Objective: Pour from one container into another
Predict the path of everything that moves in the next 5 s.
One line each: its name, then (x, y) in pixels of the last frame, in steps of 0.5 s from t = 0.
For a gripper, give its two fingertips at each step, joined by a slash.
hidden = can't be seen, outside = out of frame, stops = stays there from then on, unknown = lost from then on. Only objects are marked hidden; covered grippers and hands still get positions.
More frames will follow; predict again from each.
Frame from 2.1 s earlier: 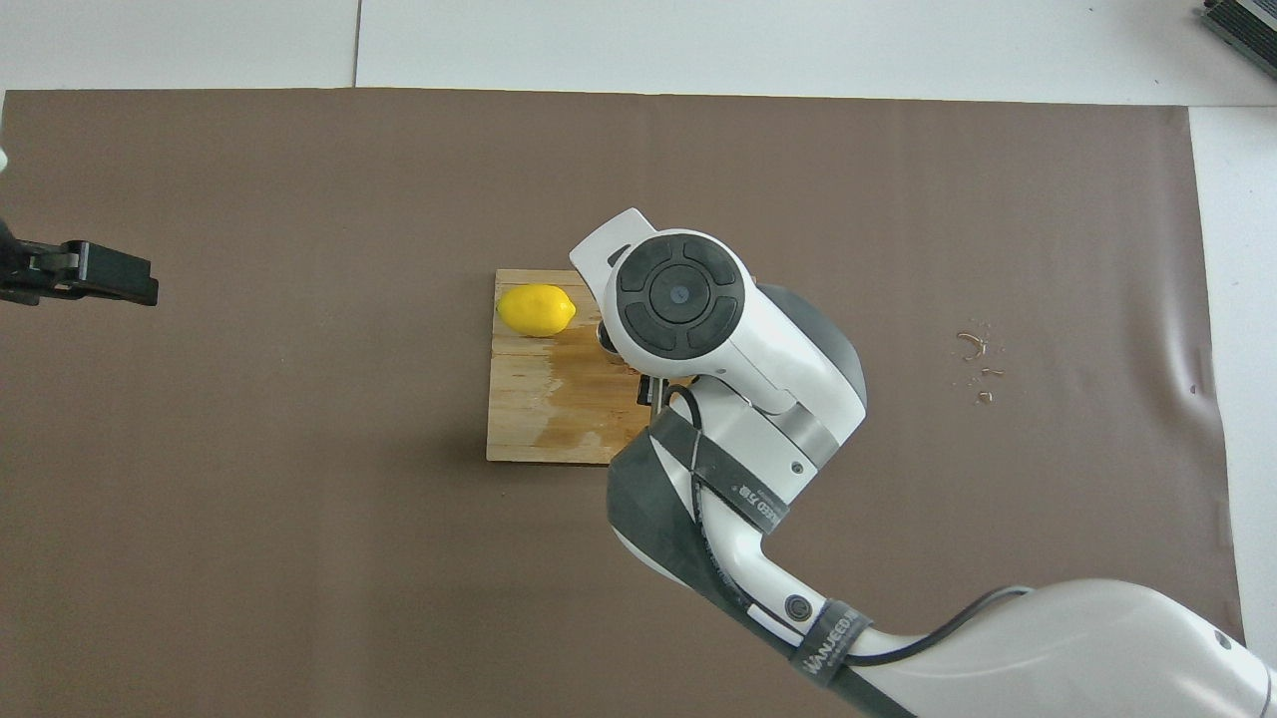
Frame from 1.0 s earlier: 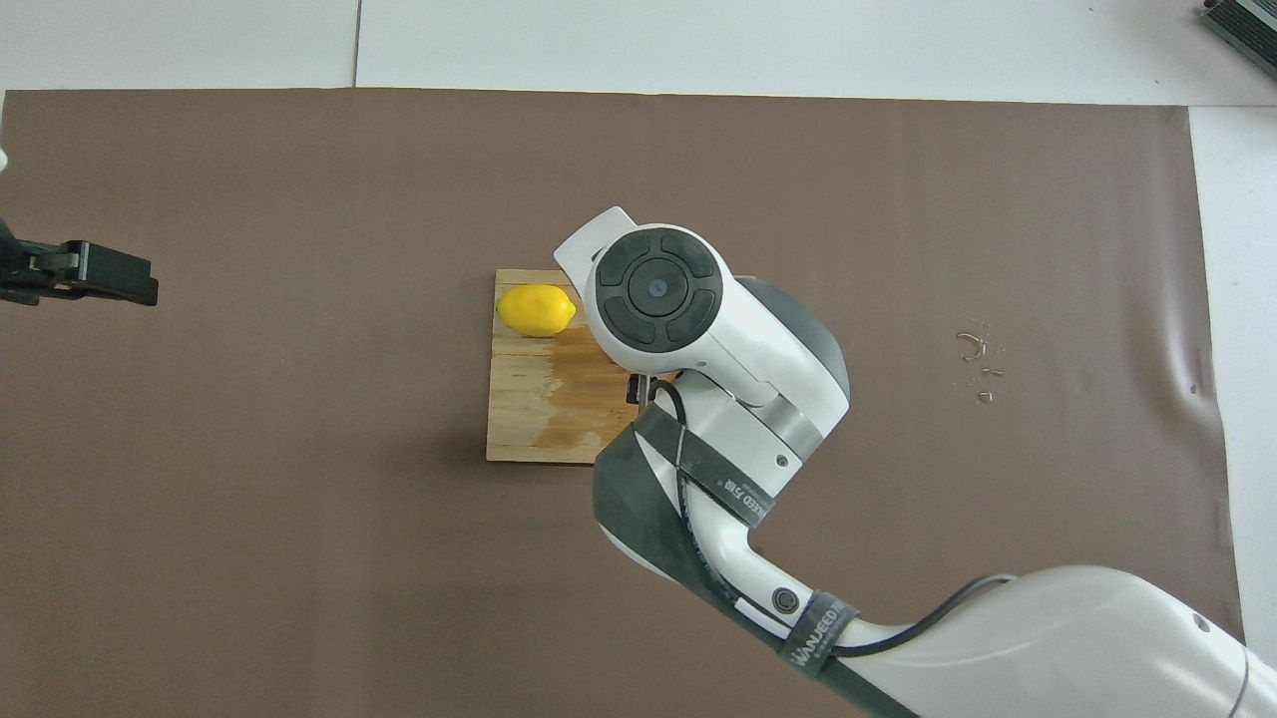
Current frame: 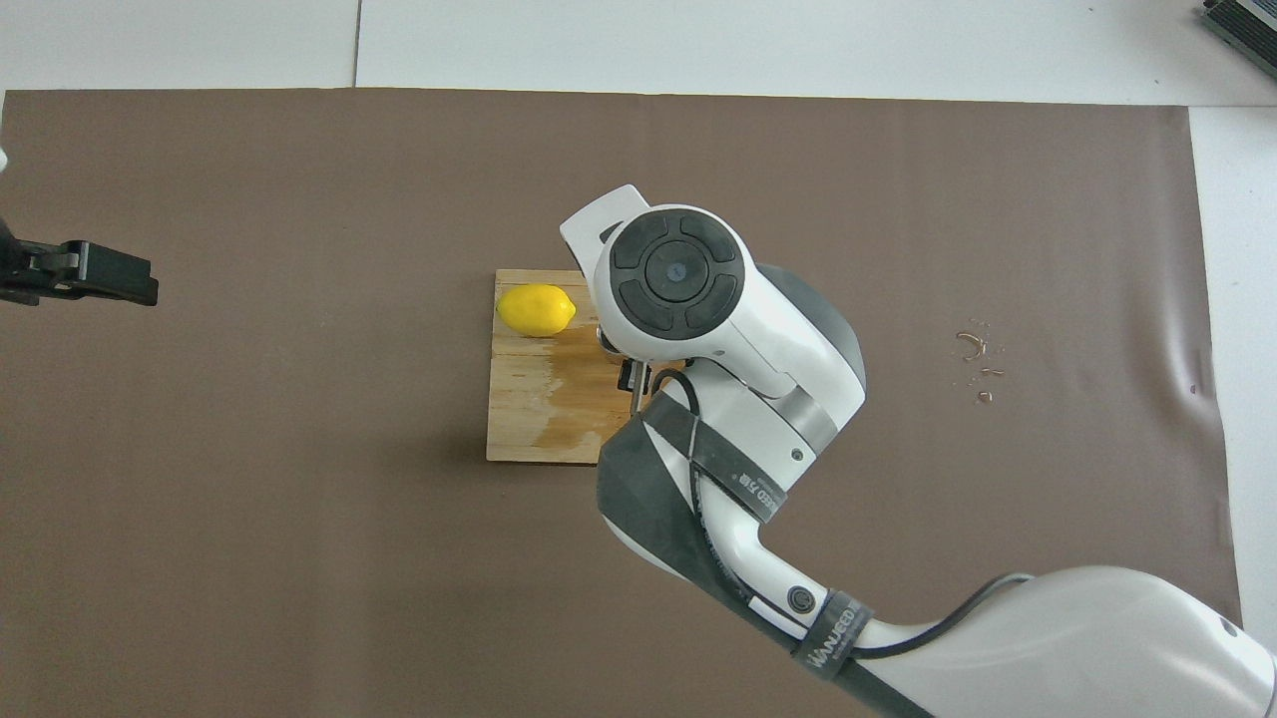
small clear glass: hidden (639, 301) (715, 254) (839, 257) (942, 285) (1005, 312) (1036, 339) (1044, 344) (1044, 344) (1041, 339) (1036, 335)
robot's right gripper: (648, 298)/(638, 341) (655, 279)/(641, 324) (725, 233)/(714, 277) (840, 241)/(831, 282) (938, 262)/(929, 302) (1033, 302)/(1030, 341) (1037, 324)/(1039, 361) (1041, 325)/(1045, 362) (1037, 323)/(1039, 360) (1033, 318)/(1035, 355) (1028, 307)/(1030, 358)

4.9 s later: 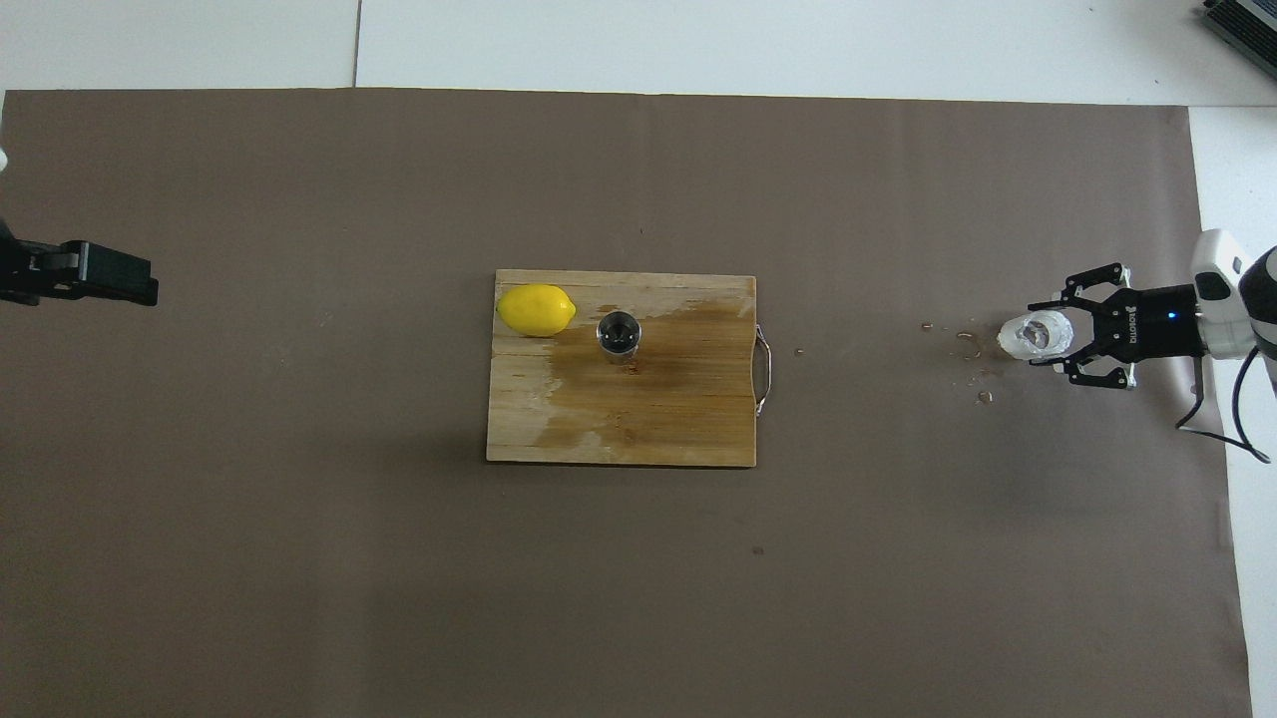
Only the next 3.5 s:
robot's right gripper: (1029, 308)/(1030, 358) (1040, 286)/(1040, 356) (1097, 242)/(1072, 314) (1111, 219)/(1043, 262) (1145, 219)/(1054, 230) (1250, 271)/(1141, 268) outside/(1229, 334) outside/(1223, 355)

